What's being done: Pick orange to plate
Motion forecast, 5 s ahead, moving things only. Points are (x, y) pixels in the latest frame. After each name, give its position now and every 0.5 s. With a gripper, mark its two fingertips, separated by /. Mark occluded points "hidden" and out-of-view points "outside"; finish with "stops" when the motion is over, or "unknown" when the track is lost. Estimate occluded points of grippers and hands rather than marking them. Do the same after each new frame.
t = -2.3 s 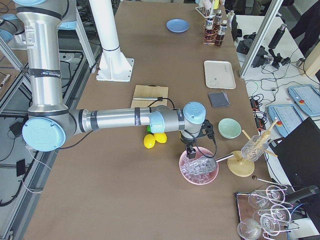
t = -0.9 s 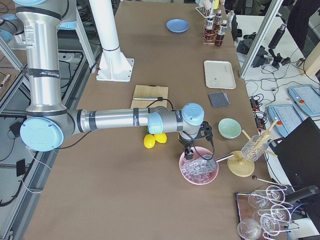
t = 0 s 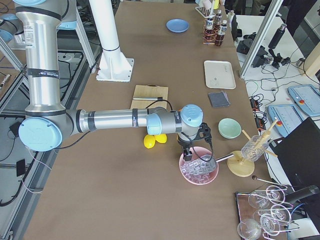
blue plate: (178, 25) (178, 25) (178, 25) (178, 25) (178, 25) (178, 25) (178, 25) (178, 25) (179, 30) (181, 39) (183, 48)
left gripper: outside outside outside outside outside (178, 19)/(178, 17) (179, 20)/(179, 18) (179, 21)/(179, 19) (179, 25)/(179, 24) (180, 33)/(180, 32) (180, 41)/(180, 40)
right gripper: (187, 160)/(187, 154) (186, 161)/(186, 154) (185, 162)/(185, 155) (185, 162)/(185, 155) (185, 162)/(185, 155) (185, 162)/(185, 155) (185, 162)/(185, 155) (185, 162)/(185, 155) (186, 154)/(186, 148) (189, 140)/(189, 133) (192, 125)/(192, 118)

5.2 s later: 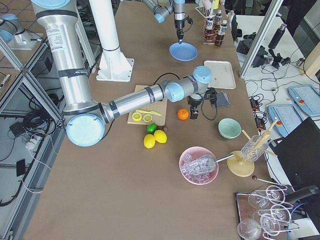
blue plate: (183, 52) (174, 64) (171, 69) (170, 70) stops
orange: (183, 115) (183, 115) (183, 115) (183, 115) (183, 115) (182, 101) (181, 88) (179, 75) (172, 72) (168, 70) (168, 71)
left gripper: (180, 44)/(180, 43) (172, 57)/(172, 55) (169, 61)/(169, 60) (169, 62)/(169, 61) (169, 63)/(169, 62) (174, 53)/(174, 52) (179, 43)/(179, 41) (185, 33)/(184, 31) (187, 29)/(186, 27) (189, 26)/(188, 24) (190, 22)/(190, 20)
right gripper: (194, 119)/(194, 113) (191, 104)/(191, 99) (188, 106)/(188, 100) (186, 112)/(186, 106) (186, 119)/(185, 112) (183, 105)/(183, 99) (181, 91)/(181, 85) (178, 78)/(178, 73) (171, 75)/(172, 70) (169, 75)/(169, 70) (176, 80)/(176, 75)

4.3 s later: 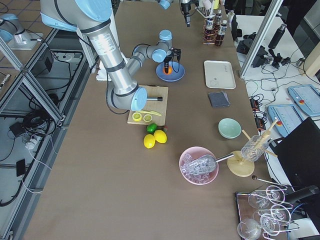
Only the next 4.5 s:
left gripper: (189, 27)/(188, 25) (189, 23)/(189, 21) (190, 19)/(190, 18) (191, 17)/(191, 16) outside outside outside outside outside outside
right gripper: (166, 73)/(167, 68) (174, 78)/(174, 73) (181, 83)/(181, 79) (191, 106)/(191, 101) (206, 156)/(205, 149) (203, 168)/(202, 161) (198, 179)/(197, 171) (194, 189)/(193, 181) (188, 192)/(187, 184) (185, 194)/(184, 186)

